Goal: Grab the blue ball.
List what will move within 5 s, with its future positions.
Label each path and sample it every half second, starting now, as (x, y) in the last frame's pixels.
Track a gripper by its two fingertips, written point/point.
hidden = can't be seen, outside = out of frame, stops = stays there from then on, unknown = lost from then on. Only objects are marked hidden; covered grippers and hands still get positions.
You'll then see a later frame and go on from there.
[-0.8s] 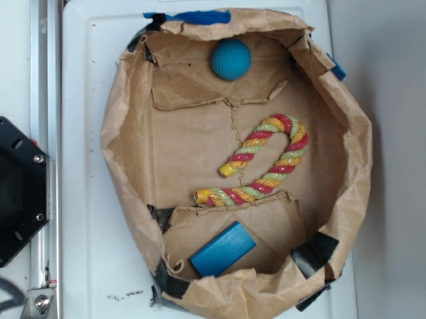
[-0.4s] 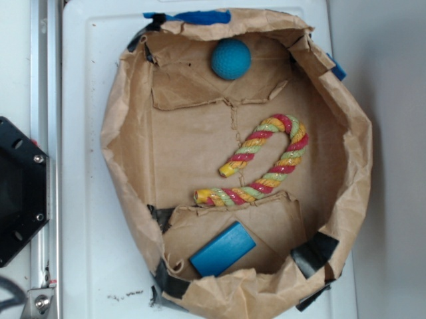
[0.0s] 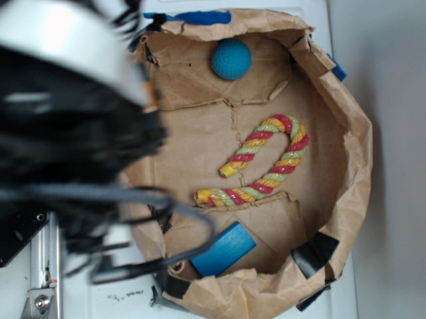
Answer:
black robot gripper: (100, 120)/(117, 231) (190, 92)/(250, 189) (206, 89)/(270, 176) (207, 90)/(269, 175) (206, 90)/(266, 175) (196, 93)/(257, 170) (187, 92)/(267, 154) (194, 69)/(286, 118) (203, 50)/(290, 94) (201, 55)/(285, 98) (201, 64)/(280, 104)

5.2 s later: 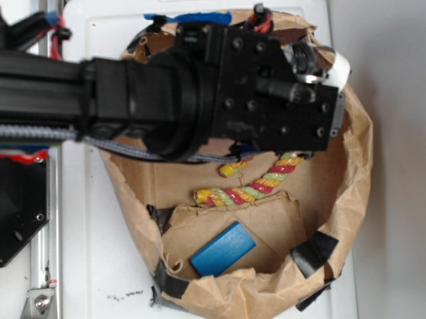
black robot gripper: (203, 66)/(280, 106) (195, 66)/(268, 107) (186, 66)/(257, 107) (186, 63)/(255, 103) (191, 58)/(260, 96) (197, 55)/(264, 88) (206, 61)/(265, 82) (212, 62)/(260, 79) (213, 61)/(253, 77) (199, 64)/(237, 85) (156, 86)/(183, 121)

